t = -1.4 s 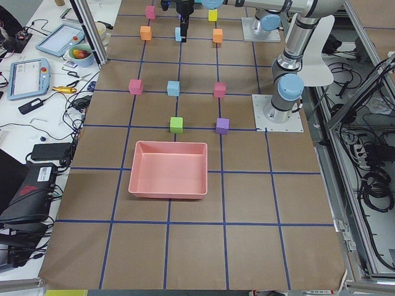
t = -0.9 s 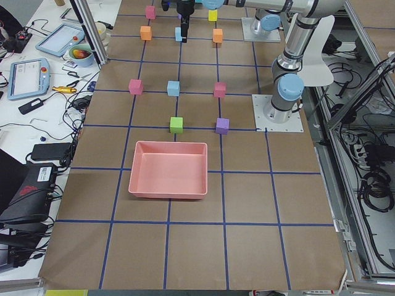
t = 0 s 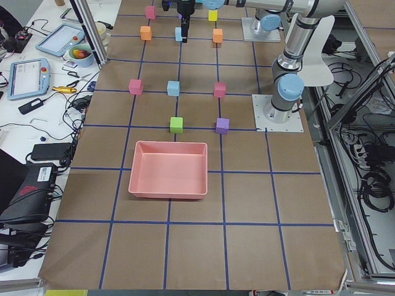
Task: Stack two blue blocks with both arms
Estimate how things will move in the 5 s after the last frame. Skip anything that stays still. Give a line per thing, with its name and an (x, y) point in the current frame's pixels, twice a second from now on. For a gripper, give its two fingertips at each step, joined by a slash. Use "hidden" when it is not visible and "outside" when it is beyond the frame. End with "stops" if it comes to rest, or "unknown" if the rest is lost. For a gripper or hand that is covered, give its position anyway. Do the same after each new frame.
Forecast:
light blue block: (180, 34) (180, 34) (180, 34) (180, 34) (180, 34) (180, 34) (179, 33) (177, 32) (172, 41) (166, 51) (163, 56)
left gripper: outside outside outside outside (178, 29)/(179, 23) (179, 34)/(179, 28) (178, 35)/(179, 30) (177, 34)/(177, 29) (172, 43)/(172, 38) (166, 53)/(166, 48) (163, 58)/(163, 53)

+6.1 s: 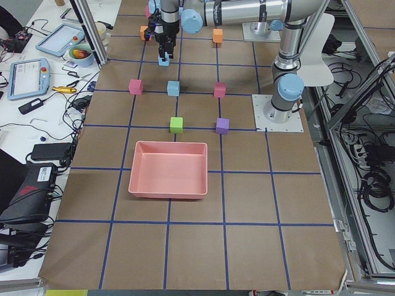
light blue block: (173, 88) (173, 88) (173, 88) (173, 88) (173, 88) (171, 84) (165, 76) (163, 58) (162, 45) (163, 49) (163, 51)
left gripper: (164, 61)/(164, 54) (164, 45)/(164, 38) (164, 33)/(164, 27) outside outside outside outside outside outside outside outside
right gripper: (171, 59)/(171, 52) (171, 79)/(171, 71) (171, 93)/(171, 85) (171, 93)/(172, 85) (172, 93)/(172, 85) (170, 89)/(170, 81) (164, 80)/(164, 73) (162, 62)/(163, 55) (162, 50)/(162, 43) (162, 53)/(162, 46) (163, 56)/(162, 47)

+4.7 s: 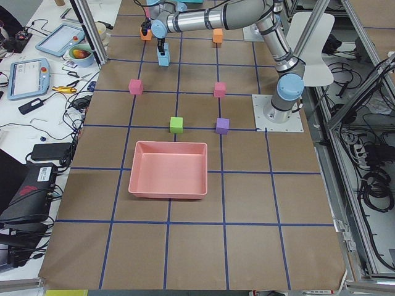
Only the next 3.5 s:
right gripper: (162, 55)/(162, 47) (163, 57)/(162, 47) (162, 48)/(161, 39) (161, 36)/(160, 29) (171, 29)/(170, 22) (178, 30)/(177, 24) (182, 35)/(182, 28) (187, 39)/(188, 33)

